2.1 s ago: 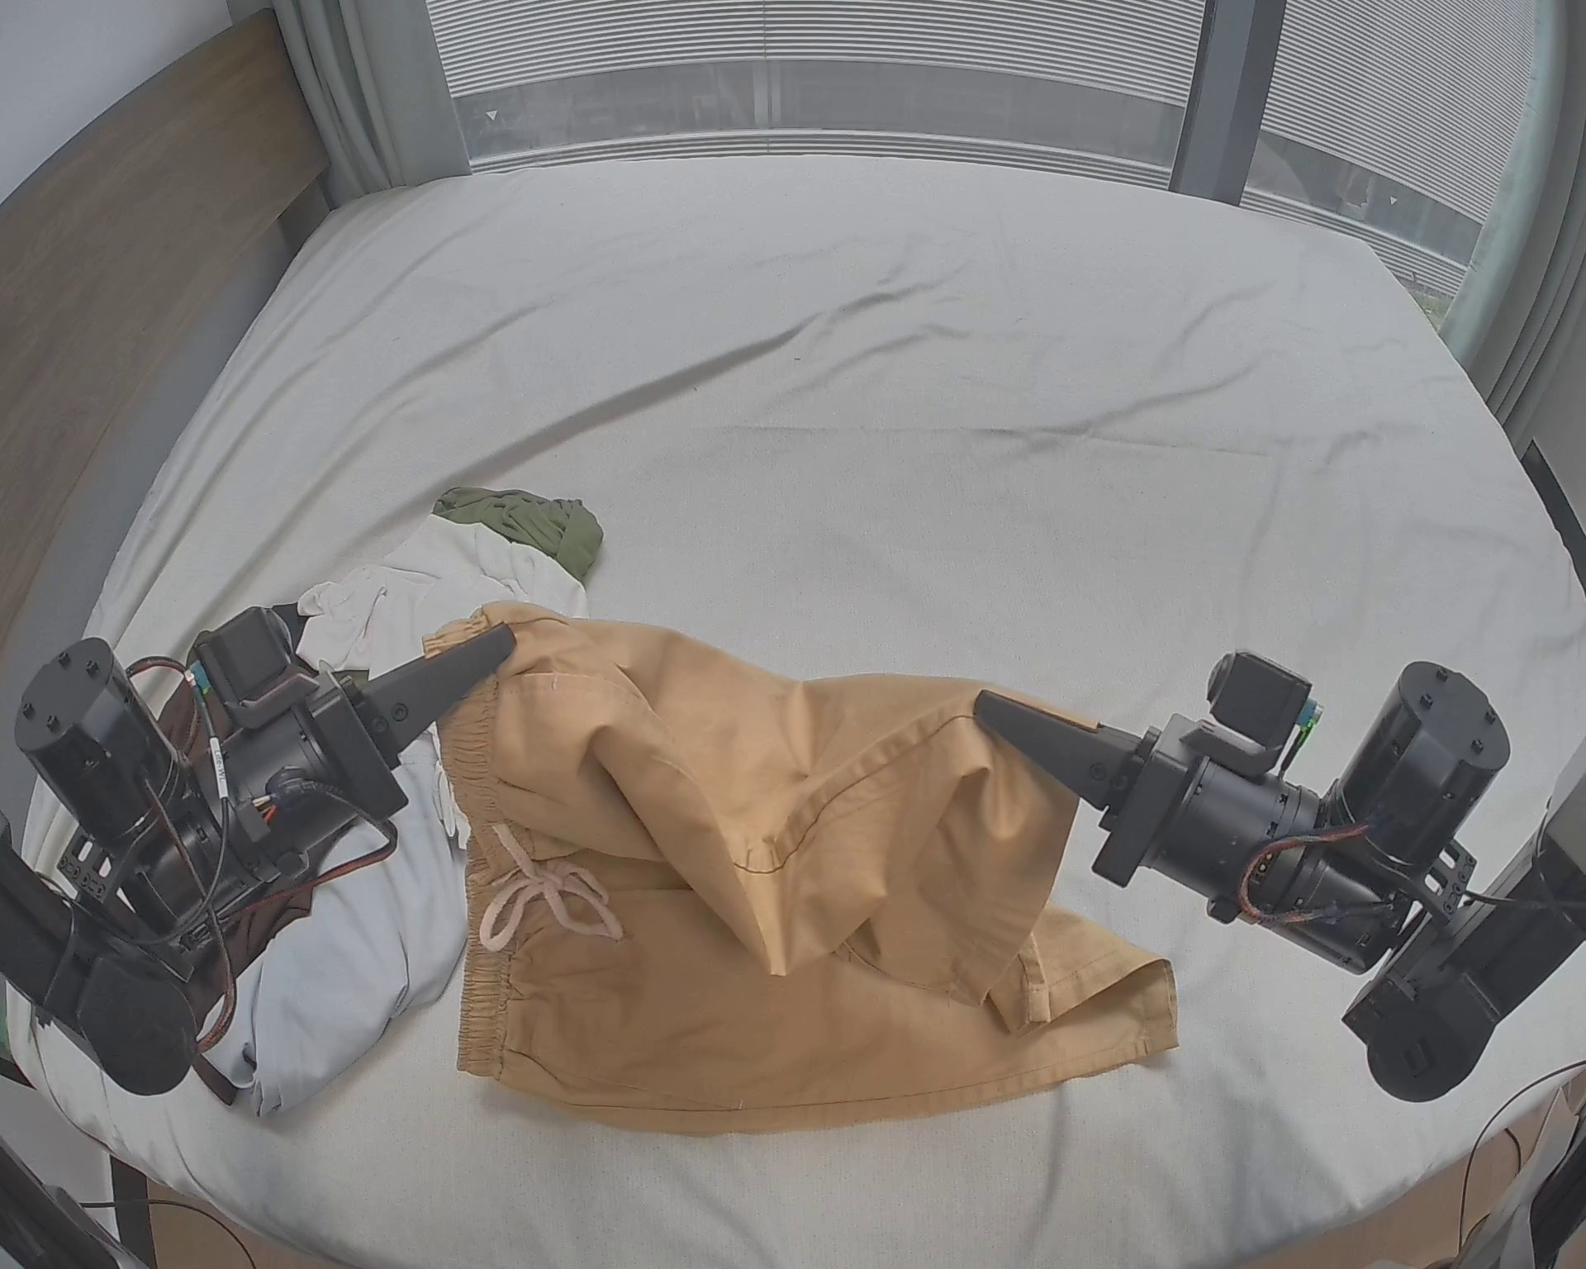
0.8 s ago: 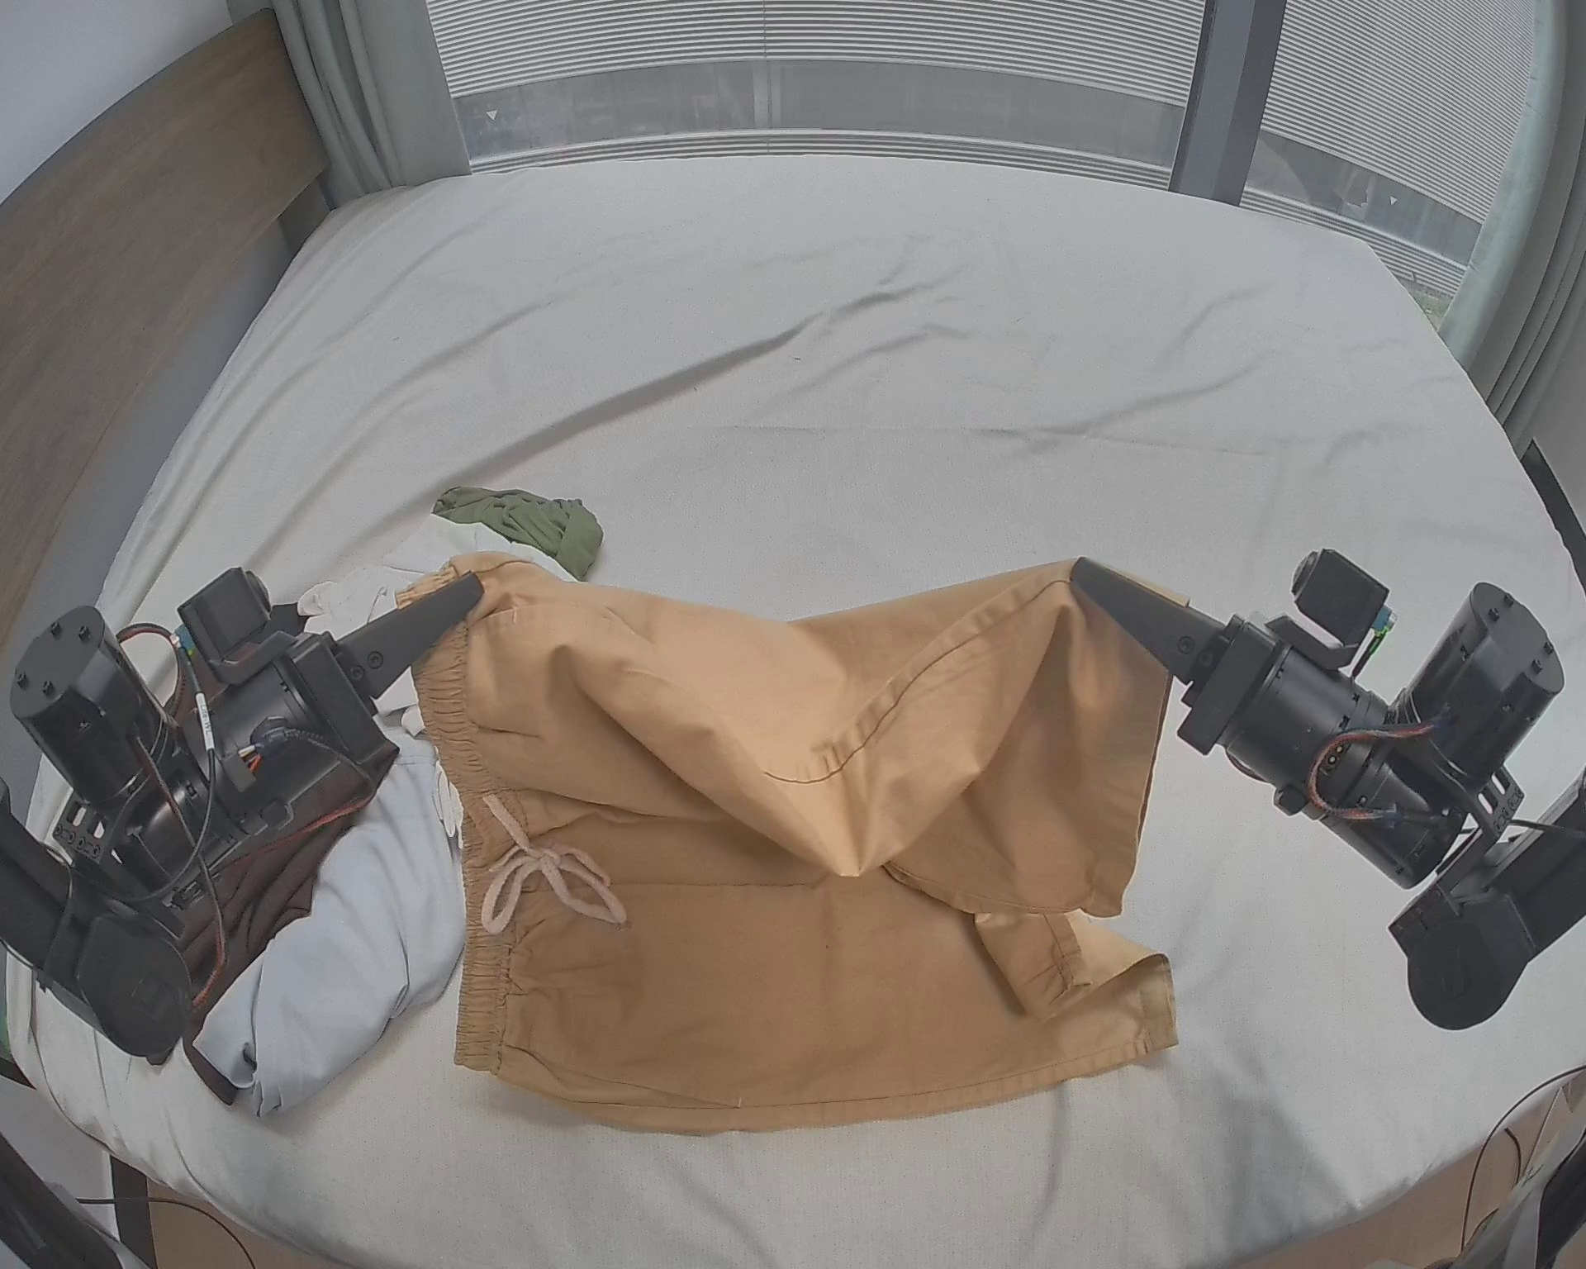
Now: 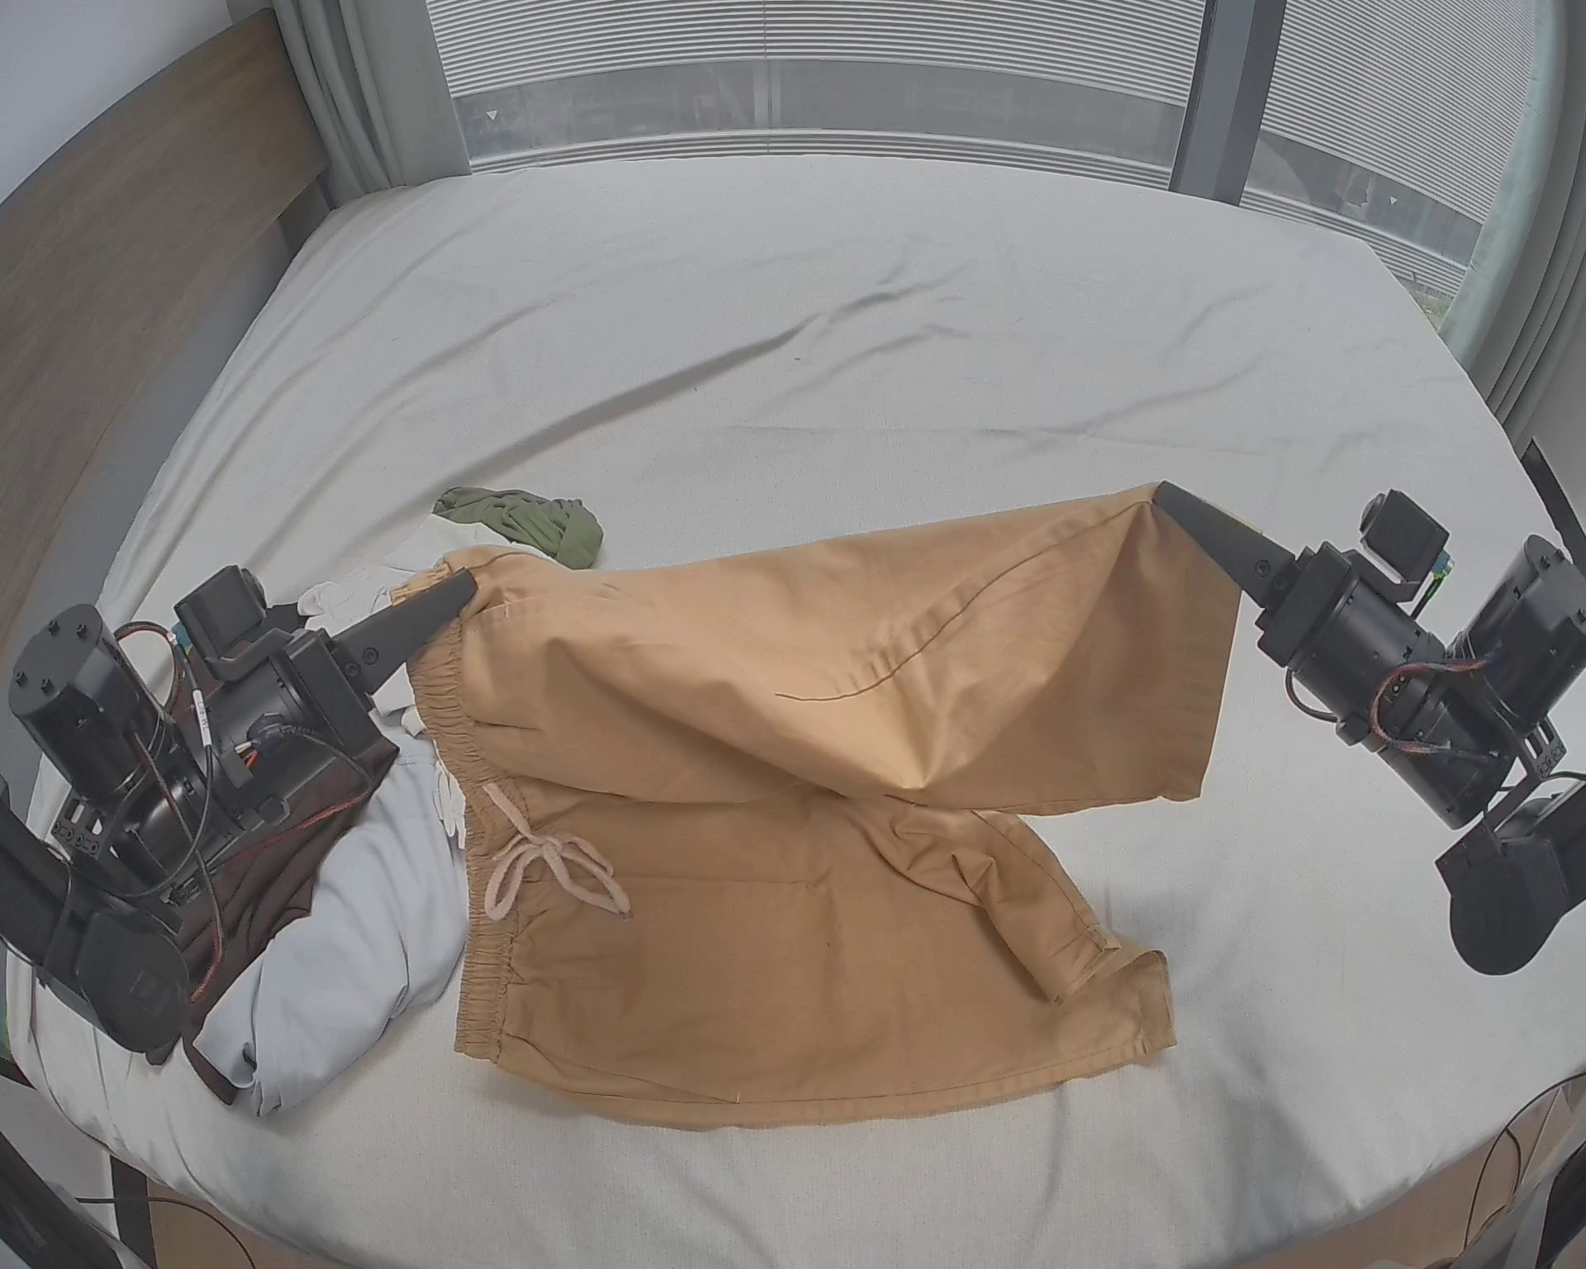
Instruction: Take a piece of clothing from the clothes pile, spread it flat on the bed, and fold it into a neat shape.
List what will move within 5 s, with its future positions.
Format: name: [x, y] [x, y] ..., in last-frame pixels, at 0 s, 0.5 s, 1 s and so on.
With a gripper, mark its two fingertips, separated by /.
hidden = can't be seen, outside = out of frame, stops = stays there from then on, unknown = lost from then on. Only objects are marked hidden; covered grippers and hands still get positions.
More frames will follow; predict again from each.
tan drawstring shorts: [818, 818] [832, 798] [841, 781] [848, 768] [847, 768] [843, 772] [834, 774] [825, 777] [818, 780] [813, 784] [805, 790]
robot's left gripper: [461, 580]/[464, 579] [462, 591]/[465, 590] [457, 597]/[460, 597] [446, 601]/[449, 602] [439, 599]/[442, 599] [448, 613]/[451, 613] [454, 589]/[458, 589] [466, 576]/[470, 575] [481, 550]/[485, 548] [491, 552]/[495, 550] [488, 554]/[506, 547]
robot's right gripper: [1172, 483]/[1174, 484] [1222, 455]/[1223, 456] [1244, 439]/[1245, 441] [1259, 435]/[1259, 437] [1259, 439]/[1260, 441] [1244, 467]/[1245, 469] [1201, 495]/[1202, 497] [1175, 460]/[1177, 463] [1147, 462]/[1148, 464] [1132, 464]/[1133, 466] [1120, 466]/[1128, 478]

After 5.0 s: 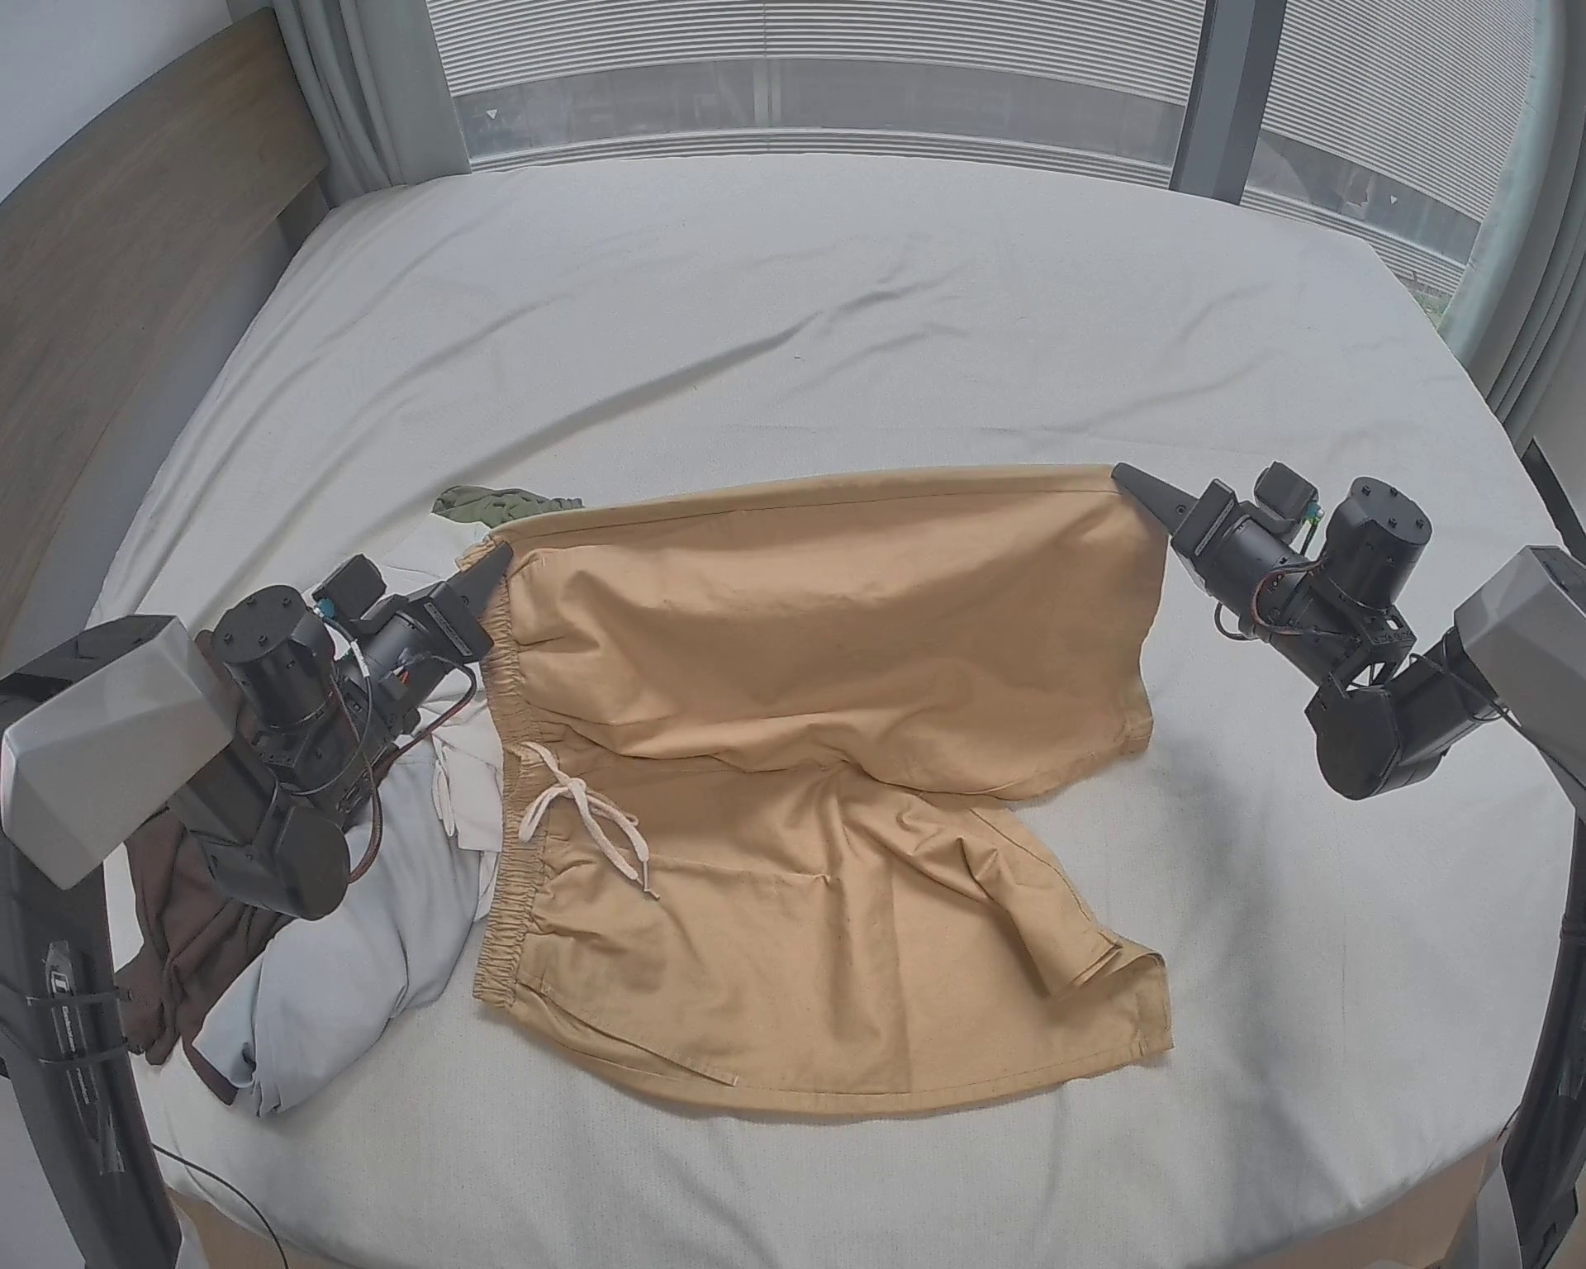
robot's left gripper: [491, 553]/[503, 549] [464, 573]/[532, 542] [420, 680]/[490, 650] [409, 719]/[468, 714] [427, 739]/[491, 745] stops
robot's right gripper: [1121, 468]/[1127, 475] [1119, 484]/[1156, 530] [1118, 599]/[1165, 630] [1104, 722]/[1161, 736] [1088, 826]/[1151, 843] [1056, 908]/[1123, 918] [1031, 937]/[1100, 943] [1024, 908]/[1088, 919] [1024, 939]/[1089, 948] [1019, 925]/[1082, 934] [1030, 902]/[1085, 913]

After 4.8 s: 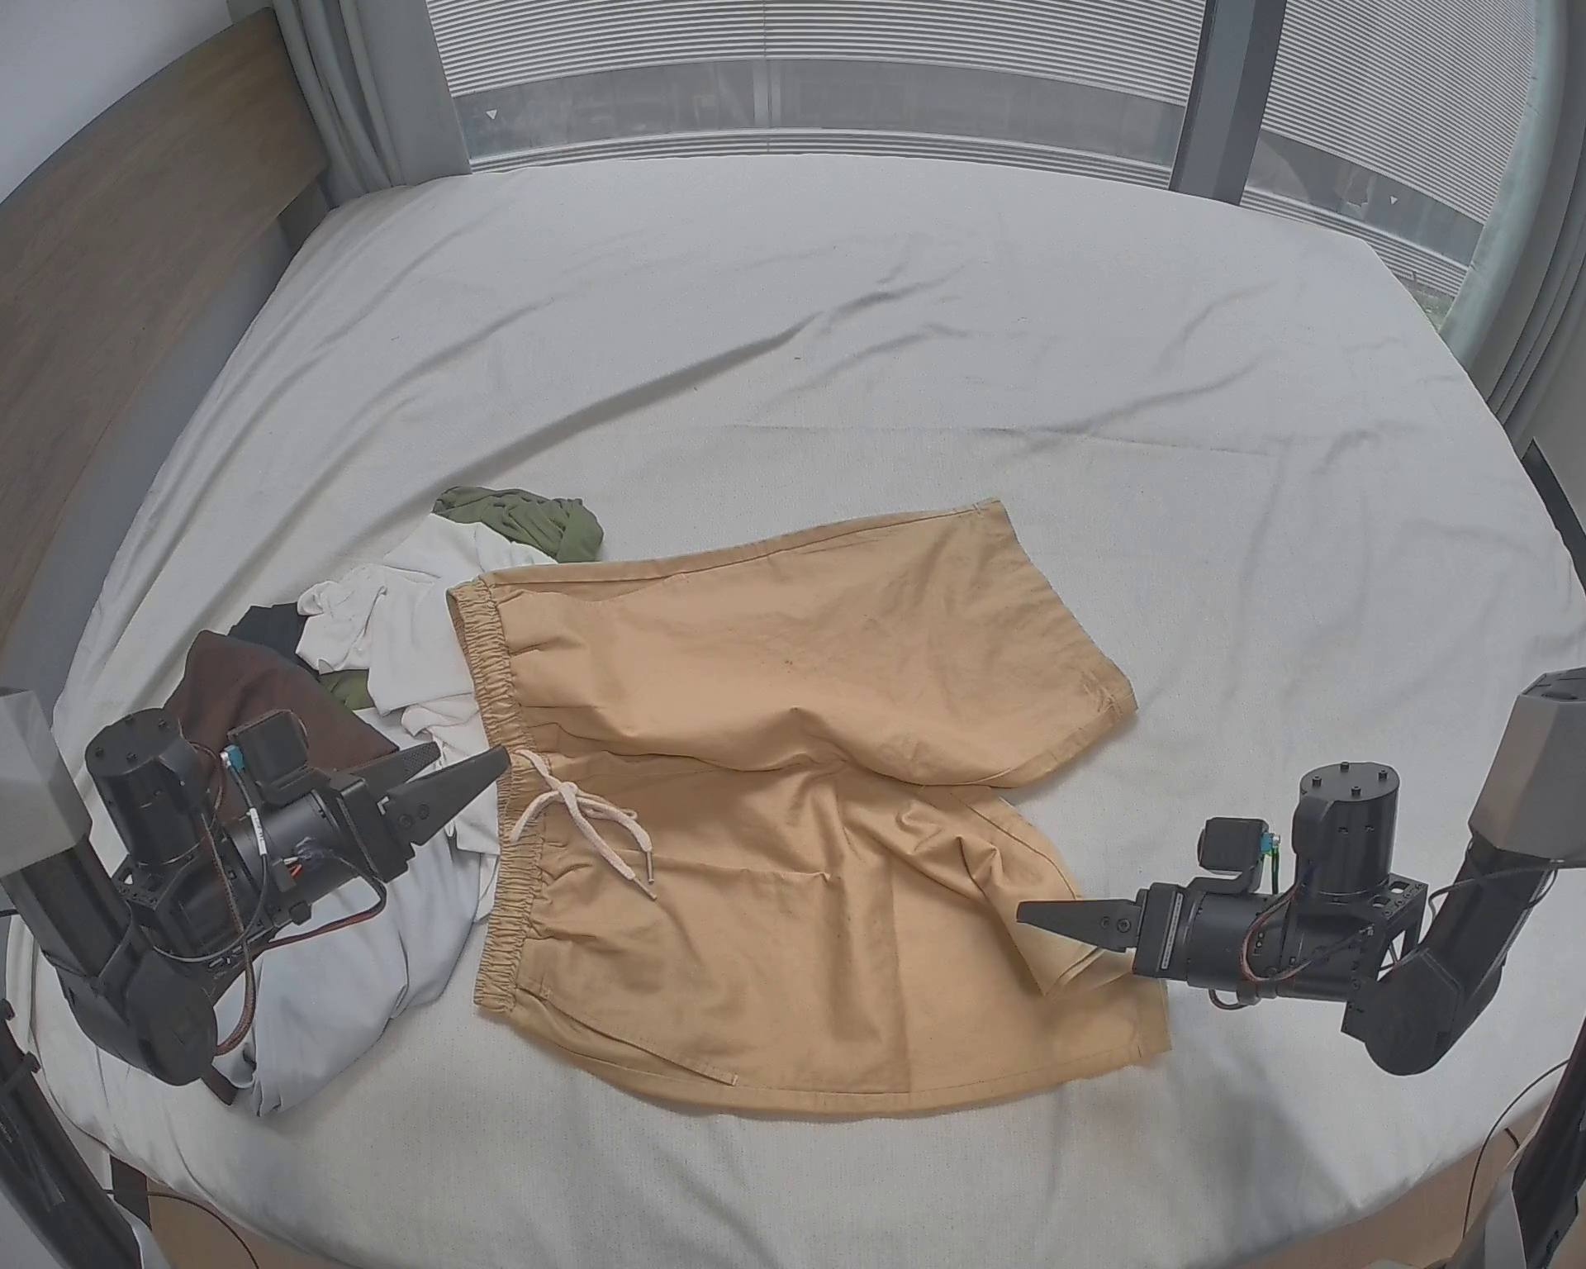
robot's left gripper: [433, 746]/[499, 754] [433, 744]/[499, 752] [438, 749]/[505, 760] [449, 772]/[519, 787] [452, 776]/[522, 792] [445, 838]/[516, 857] [423, 912]/[492, 929] [442, 969]/[513, 977] [464, 993]/[534, 997] [479, 984]/[547, 984] [513, 984]/[517, 984]
robot's right gripper: [1024, 904]/[1086, 916] [1067, 899]/[1071, 900] [1116, 787]/[1120, 788] [1137, 754]/[1140, 755] [1135, 733]/[1158, 742] [1163, 677]/[1224, 706] [1144, 695]/[1206, 719] [1140, 695]/[1202, 719] [1138, 694]/[1200, 717] [1138, 695]/[1201, 718] [1134, 867]/[1209, 858]

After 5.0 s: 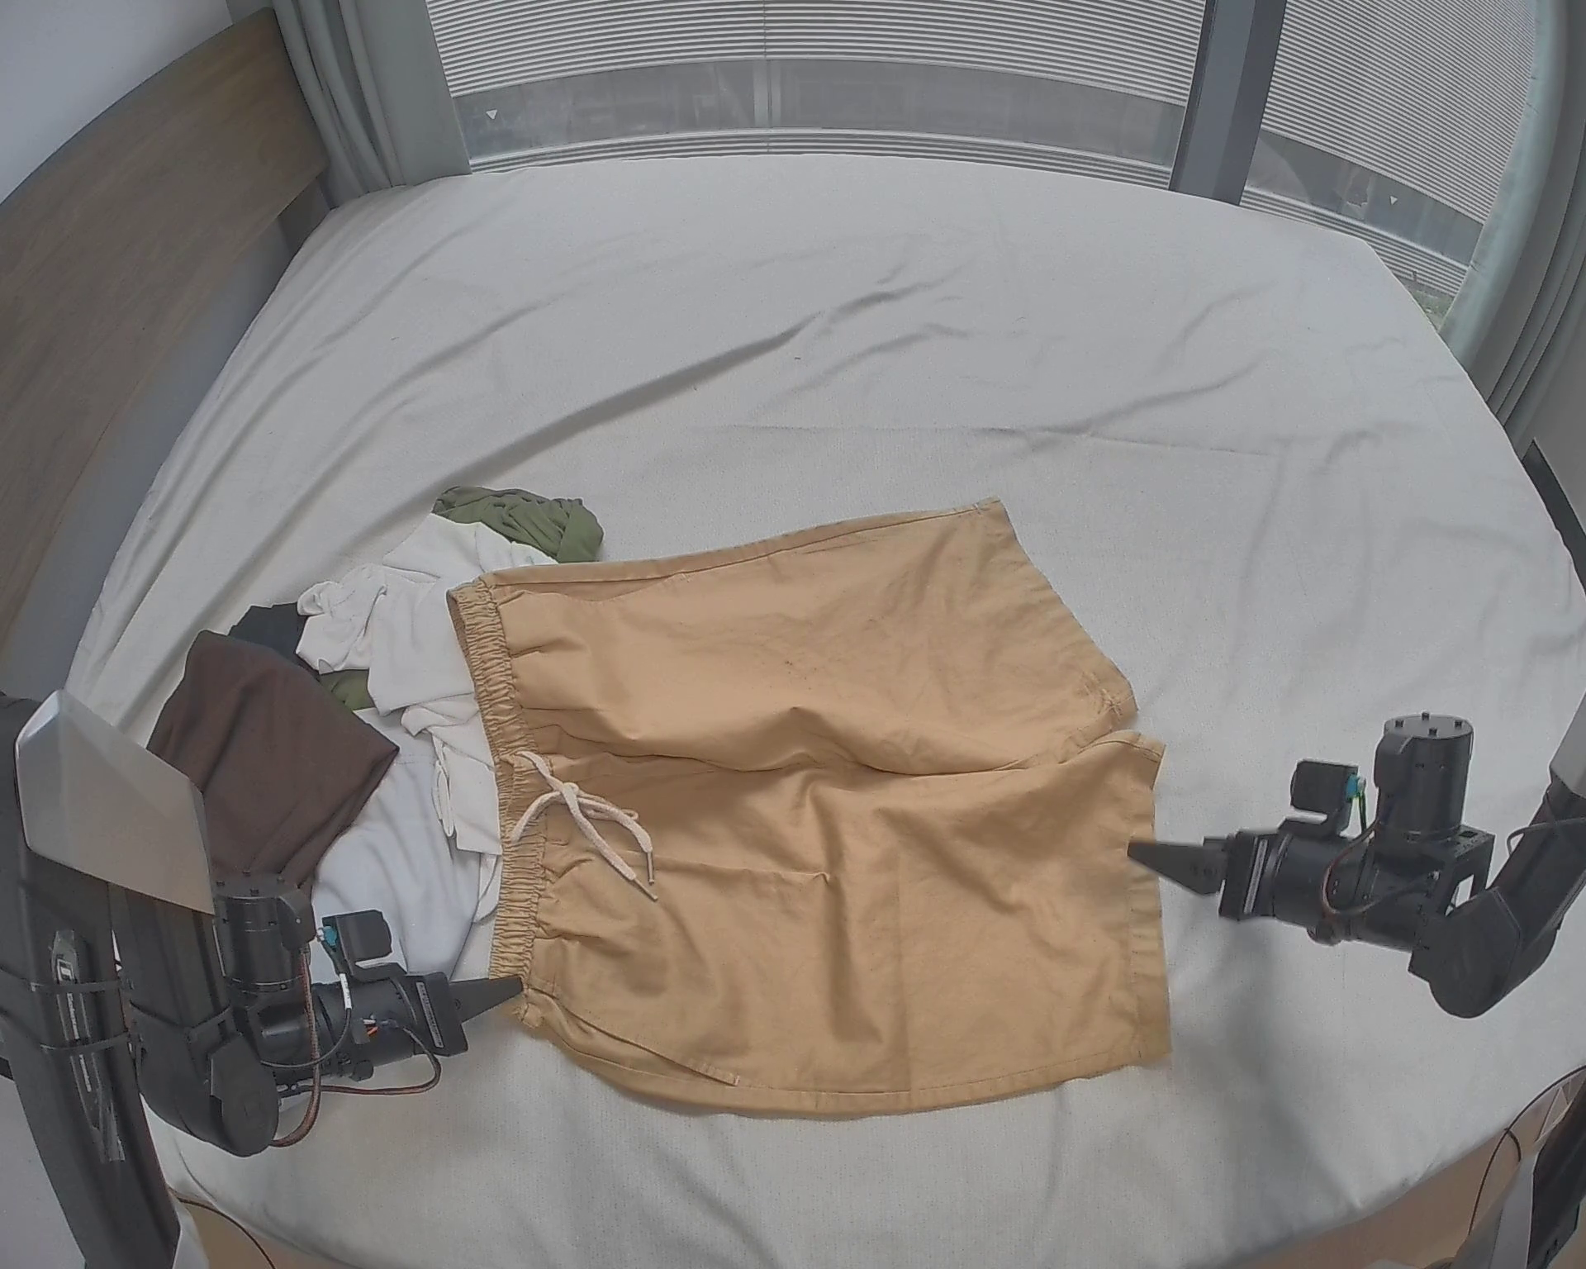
tan drawstring shorts: [813, 813] [813, 813] [813, 813] [814, 815] [819, 827] [825, 843] [824, 833] [821, 814] [814, 769] [819, 729] [824, 706]
robot's left gripper: [513, 984]/[517, 984] [512, 984]/[517, 984] [512, 984]/[517, 984] [511, 984]/[516, 985] [506, 1017]/[511, 1017] [493, 1082]/[498, 1083] [481, 1047]/[485, 1049] [487, 960]/[492, 961] [482, 863]/[486, 863] [473, 807]/[477, 805] [460, 754]/[463, 752]
robot's right gripper: [1134, 867]/[1209, 858] [1125, 1027]/[1198, 1001] [1098, 1056]/[1162, 1039] [1131, 1043]/[1135, 1042] [1149, 1090]/[1153, 1089] [1162, 1086]/[1166, 1084] [1154, 1066]/[1158, 1064] [1155, 906]/[1159, 905] [1169, 774]/[1171, 774] [1176, 636]/[1179, 637] [1152, 543]/[1155, 545]

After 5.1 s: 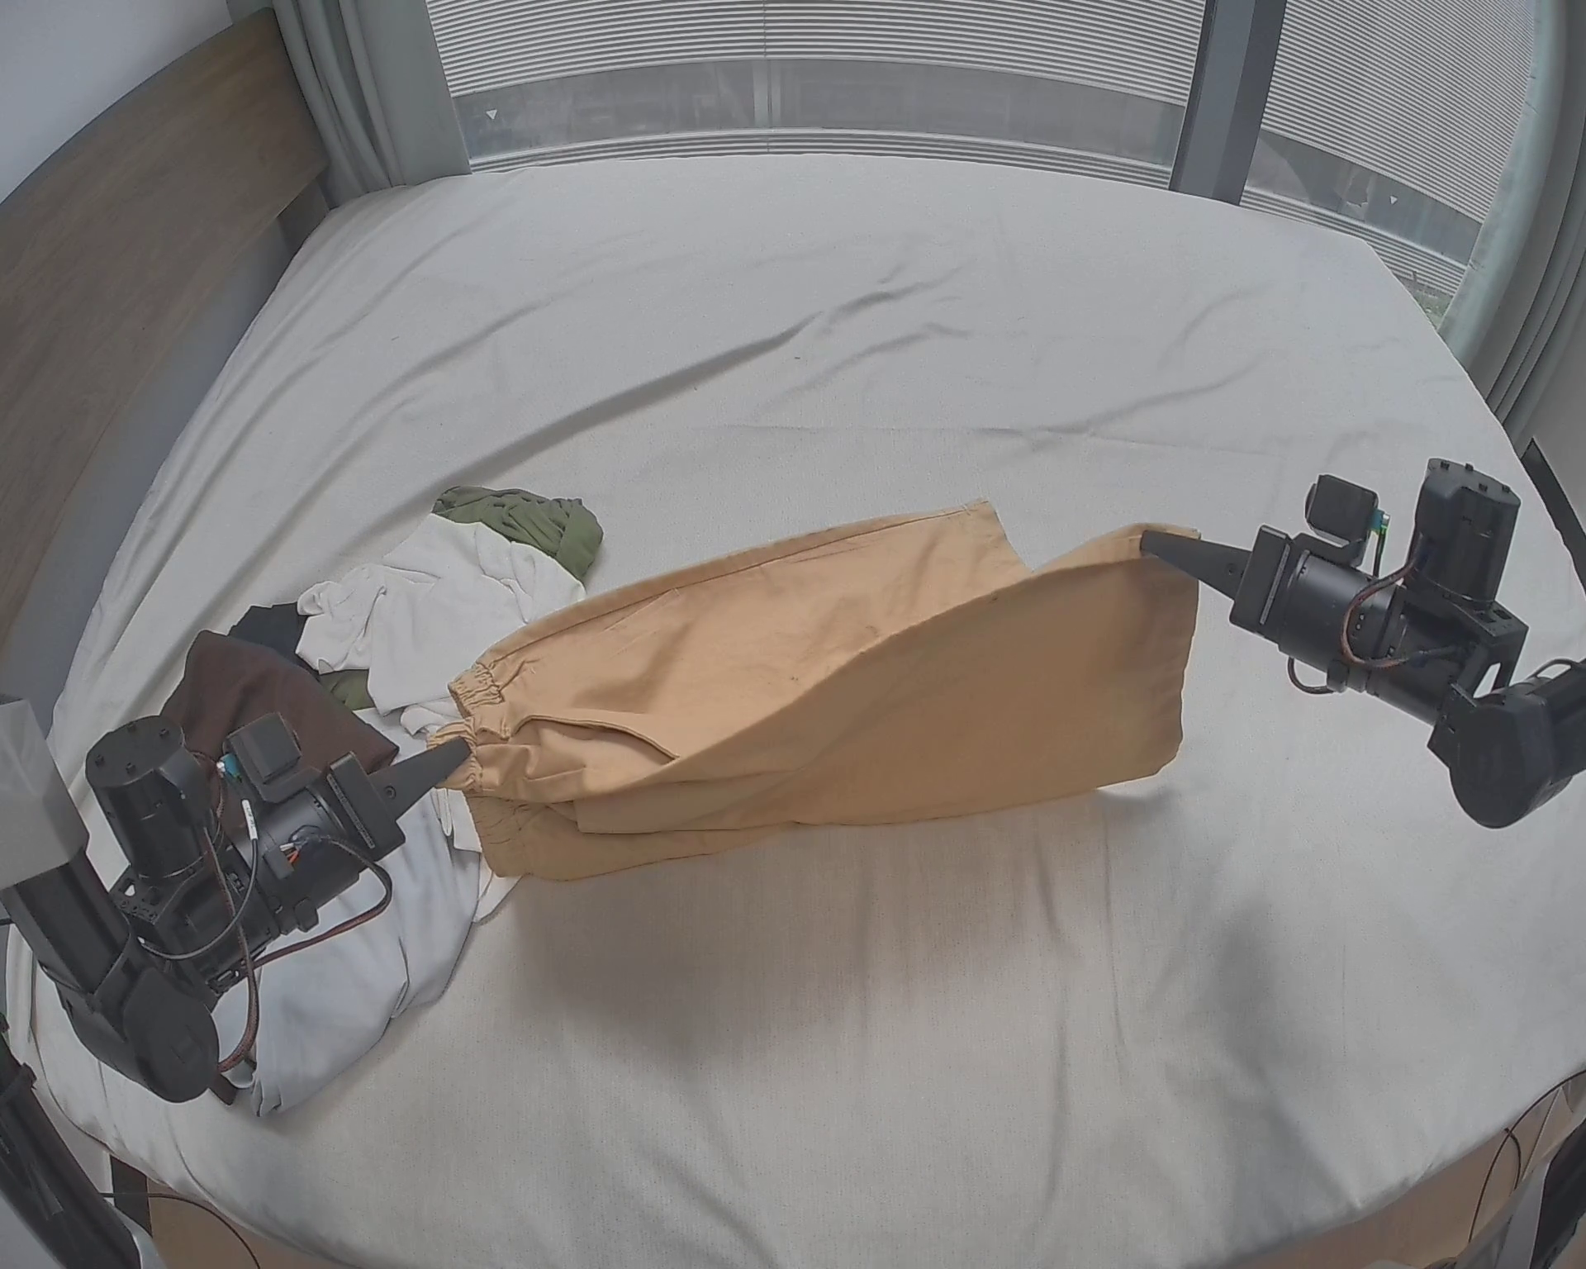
tan drawstring shorts: [825, 701] [820, 687] [813, 674] [809, 678] [799, 683] [788, 689] stops
robot's left gripper: [456, 745]/[460, 742] [452, 723]/[456, 720] [444, 696]/[448, 692] [455, 700]/[459, 696] [418, 710]/[470, 651] [393, 678]/[447, 613] [428, 713]/[486, 666] [438, 731]/[500, 690] stops
robot's right gripper: [1145, 527]/[1149, 529] [1112, 472]/[1115, 474] [1070, 461]/[1073, 463] [1048, 474]/[1052, 475] [1018, 411]/[1070, 435] [1024, 483]/[1090, 517] [1059, 662]/[1122, 682] [1051, 754]/[1119, 774] [1027, 765]/[1098, 785] [963, 729]/[1030, 758] [950, 704]/[1005, 731]

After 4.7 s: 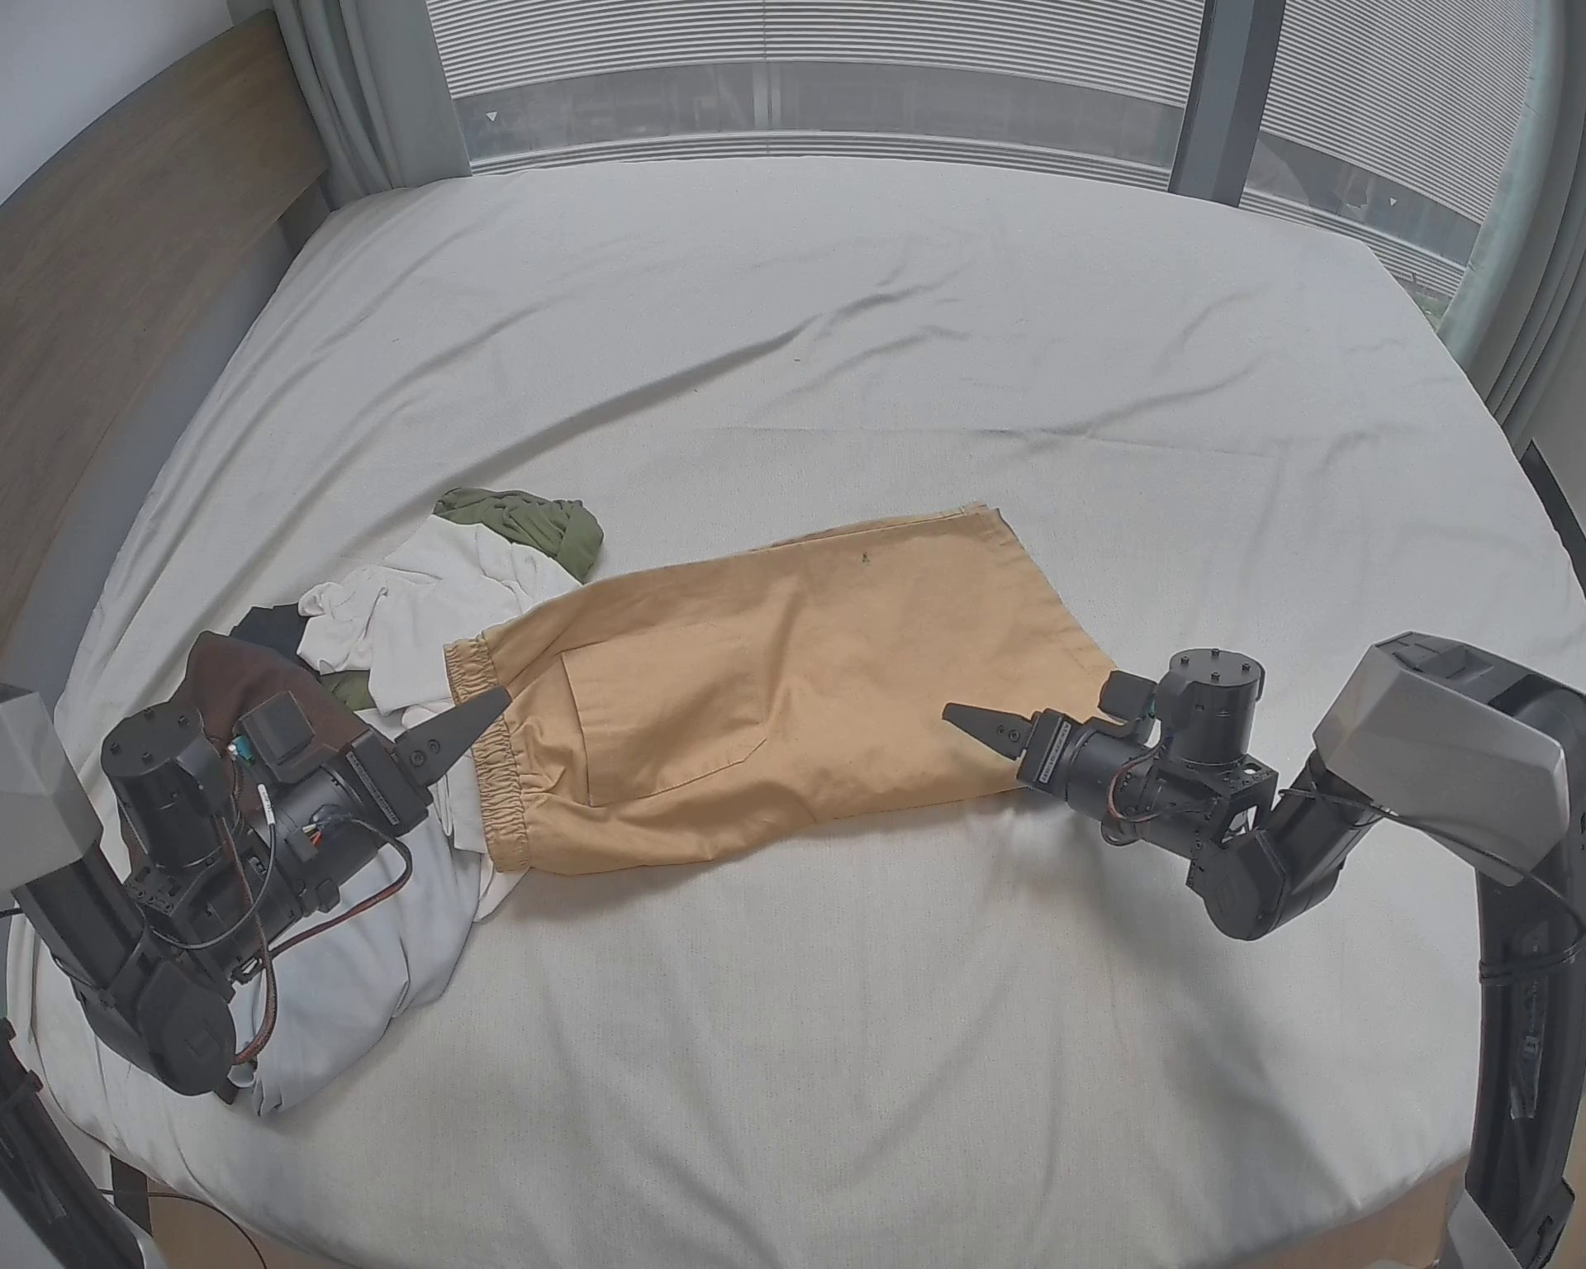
tan drawstring shorts: [788, 689] [790, 692] [805, 706] [849, 745] [894, 794] [922, 831] stops
robot's left gripper: [440, 737]/[502, 696] [441, 738]/[503, 697] [444, 745]/[507, 704] [445, 744]/[507, 702] [461, 758]/[525, 719] [492, 813]/[560, 780] [520, 870]/[595, 846] [531, 892]/[607, 869] [548, 886]/[627, 879] [555, 904]/[633, 896] [566, 922]/[646, 913]
robot's right gripper: [947, 710]/[1013, 741] [971, 729]/[982, 735] [984, 772]/[991, 774] [1037, 818]/[1045, 819] [1094, 914]/[1102, 914] [1108, 929]/[1117, 928] [1067, 953]/[1147, 941] [998, 1093]/[1076, 1056] [957, 1003]/[1019, 946] [1058, 823]/[1112, 783] [1067, 804]/[1120, 767]

